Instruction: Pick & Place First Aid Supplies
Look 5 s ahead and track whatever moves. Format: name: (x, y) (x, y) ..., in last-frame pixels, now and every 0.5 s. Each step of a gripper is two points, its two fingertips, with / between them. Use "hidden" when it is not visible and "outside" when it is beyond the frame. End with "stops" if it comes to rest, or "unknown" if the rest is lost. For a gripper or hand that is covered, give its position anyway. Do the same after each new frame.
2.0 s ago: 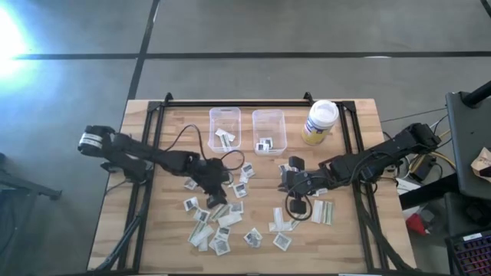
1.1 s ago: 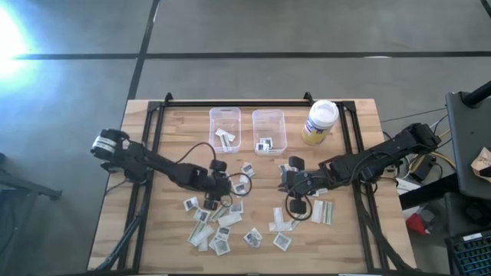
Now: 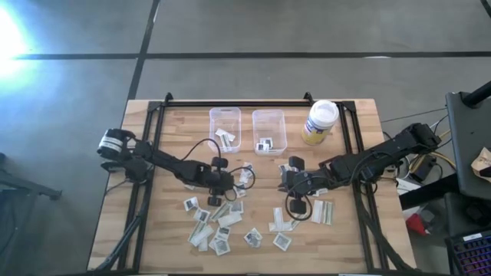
wrapped adhesive bandage: (228, 178) (228, 178) (225, 168) (222, 156) (219, 140) (220, 133) (225, 140) stops
robot's left gripper: (225, 181)/(224, 186) (222, 183)/(222, 184) (223, 181)/(223, 181) (223, 175)/(223, 175) (219, 147)/(219, 147) (220, 136)/(220, 136) (224, 137)/(224, 137) (224, 138)/(224, 140) (223, 130)/(224, 135) (223, 154)/(223, 160) (233, 182)/(231, 188)
robot's right gripper: (279, 190)/(279, 188) (279, 190)/(279, 188) (279, 190)/(279, 188) (279, 191)/(279, 189) (279, 191)/(279, 189) (279, 191)/(279, 188) (279, 191)/(279, 189) (279, 191)/(279, 189) (287, 190)/(287, 188) (296, 193)/(297, 191) (304, 192)/(305, 190)

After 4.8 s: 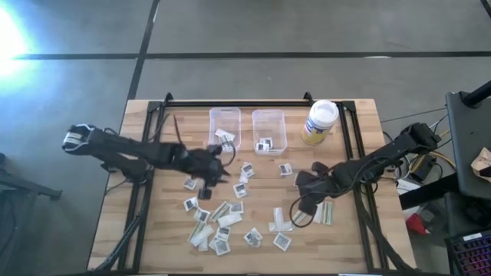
square alcohol wipe packet: (299, 180) (299, 180) (299, 180) hidden hidden hidden hidden (299, 179) (299, 178) (294, 169) (285, 155)
robot's right gripper: (302, 192)/(303, 190) (303, 191)/(305, 188) (306, 182)/(310, 178) (298, 187)/(303, 183) (299, 189)/(304, 186) (300, 188)/(305, 185) (299, 188)/(304, 186) (300, 185)/(305, 183) (304, 183)/(306, 183) (302, 182)/(302, 182) (289, 175)/(289, 175)

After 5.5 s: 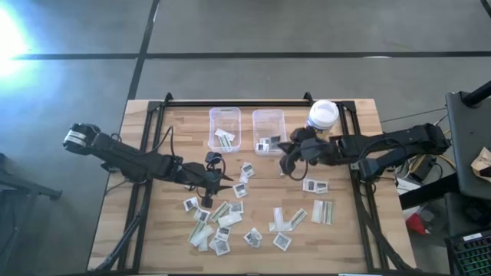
square alcohol wipe packet: (275, 141) (281, 115) (274, 123) (270, 131) (269, 136) hidden (270, 142) stops
robot's left gripper: (233, 180)/(232, 185) (233, 180)/(232, 185) (233, 180)/(232, 185) (233, 180)/(232, 186) (232, 180)/(231, 186) (232, 180)/(231, 186) (230, 181)/(230, 186) (228, 177)/(228, 183) (222, 189)/(223, 197) (219, 195)/(223, 201) (219, 200)/(223, 205)
robot's right gripper: (279, 144)/(279, 144) (284, 121)/(284, 121) (275, 135)/(275, 135) (273, 137)/(273, 137) (274, 139)/(274, 139) (274, 140)/(276, 138) (271, 142)/(274, 138) (269, 162)/(271, 159) (270, 173)/(271, 169) stops

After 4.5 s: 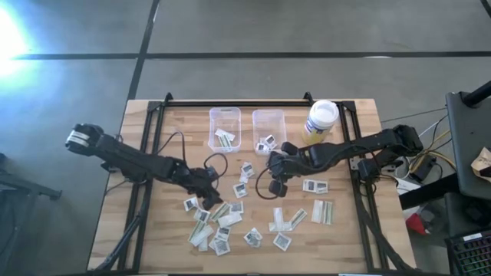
robot's left gripper: (219, 195)/(223, 201) (219, 200)/(223, 205) (220, 202)/(224, 207) (219, 203)/(224, 208) (218, 206)/(223, 212) (217, 209)/(221, 214) (218, 211)/(219, 212) (218, 215)/(218, 215) (212, 209)/(212, 209) (212, 203)/(212, 203) (210, 202)/(212, 204)
robot's right gripper: (270, 173)/(271, 170) (270, 173)/(271, 170) (270, 173)/(271, 170) (270, 174)/(271, 170) (270, 173)/(271, 170) (269, 173)/(270, 170) (269, 173)/(270, 170) (270, 173)/(271, 171) (271, 178)/(272, 174) (273, 183)/(274, 180) (274, 185)/(275, 181)

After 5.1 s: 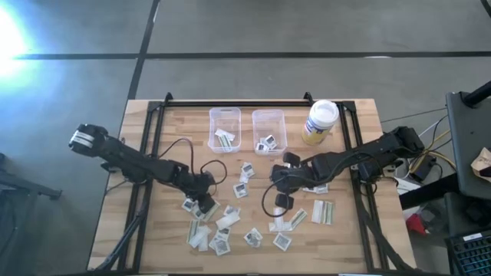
wrapped adhesive bandage: (211, 212) (211, 212) (211, 212) (211, 213) (212, 214) (212, 214) (212, 215) (212, 215) (212, 215) (211, 219) (210, 222)
robot's left gripper: (210, 202)/(213, 205) (209, 203)/(214, 208) (211, 206)/(215, 211) (212, 207)/(214, 209) (213, 208)/(213, 208) (213, 210)/(213, 210) (212, 207)/(213, 209) (213, 207)/(217, 212) (212, 210)/(216, 215) (212, 215)/(215, 219) (212, 218)/(212, 218)

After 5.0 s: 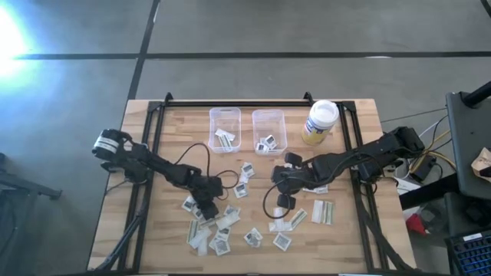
robot's left gripper: (212, 218)/(212, 218) (211, 220)/(211, 221) (211, 220)/(211, 220) (216, 217)/(217, 218) (221, 214)/(223, 220) (221, 216)/(224, 220) (221, 218)/(225, 222) (222, 222)/(225, 226) (224, 220)/(226, 224) stops
robot's right gripper: (277, 185)/(277, 181) (277, 184)/(277, 182) (275, 190)/(275, 187) (274, 195)/(275, 193) (273, 196)/(274, 193) (273, 196)/(273, 193) (273, 196)/(273, 193) (273, 195)/(273, 193) (272, 195)/(272, 193) stops

